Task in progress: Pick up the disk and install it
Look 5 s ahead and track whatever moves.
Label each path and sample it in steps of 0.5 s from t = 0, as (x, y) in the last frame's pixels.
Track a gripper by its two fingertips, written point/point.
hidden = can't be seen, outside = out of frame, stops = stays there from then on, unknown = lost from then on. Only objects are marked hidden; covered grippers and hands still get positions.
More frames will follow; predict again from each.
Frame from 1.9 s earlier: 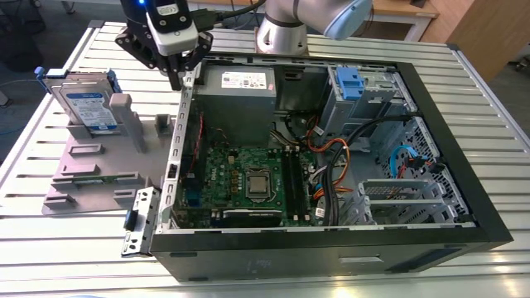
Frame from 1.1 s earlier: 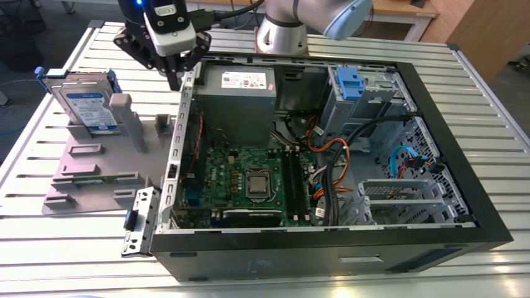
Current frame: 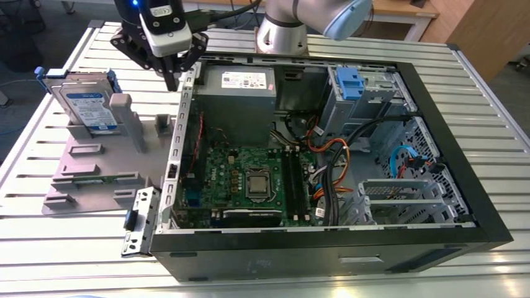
gripper: (177, 90)/(177, 90) (176, 90)/(176, 90) (175, 90)/(175, 90) (174, 90)/(173, 90) (172, 91)/(172, 91) (171, 91)/(171, 91) (170, 91)/(170, 91) (168, 91)/(168, 91) (167, 91)/(166, 91) stops

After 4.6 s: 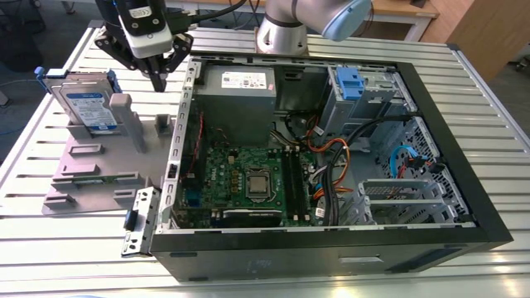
gripper: (165, 91)/(164, 91) (163, 91)/(163, 91) (162, 91)/(161, 91) (160, 91)/(160, 91) (158, 91)/(157, 91) (156, 92)/(156, 91) (155, 92)/(155, 92) stops

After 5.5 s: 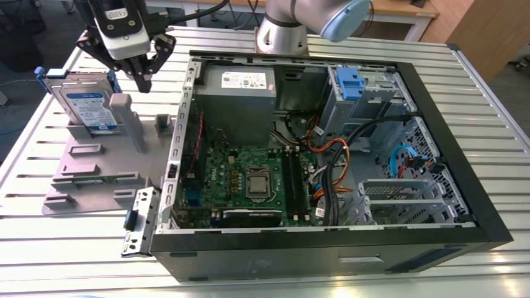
gripper: (150, 92)/(149, 92) (149, 92)/(148, 92) (148, 92)/(147, 92) (147, 92)/(146, 92) (146, 93)/(146, 93) (145, 93)/(144, 93) (143, 93)/(143, 93) (142, 93)/(142, 93) (140, 93)/(140, 93) stops

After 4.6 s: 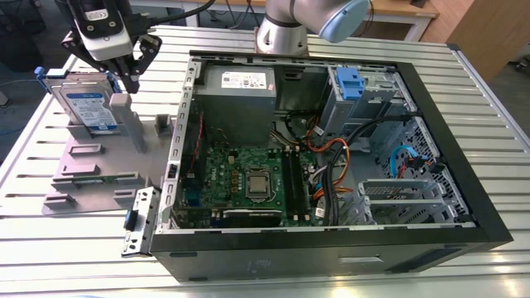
gripper: (138, 93)/(137, 93) (135, 93)/(135, 93) (134, 93)/(134, 93) (133, 93)/(132, 93) (131, 93)/(131, 93) (130, 93)/(130, 93) (129, 93)/(128, 93) (128, 93)/(127, 93) stops

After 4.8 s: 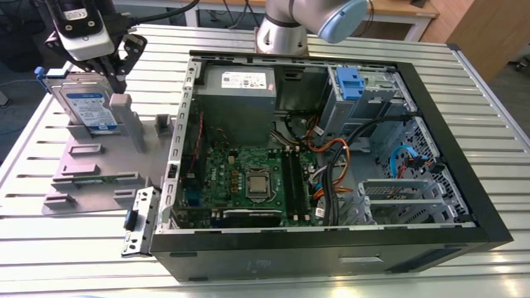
gripper: (125, 93)/(125, 93) (124, 93)/(123, 93) (122, 93)/(122, 93) (121, 93)/(120, 93) (119, 93)/(119, 93) (118, 93)/(117, 93) (116, 93)/(116, 93) (115, 93)/(114, 93) (113, 93)/(113, 93) stops

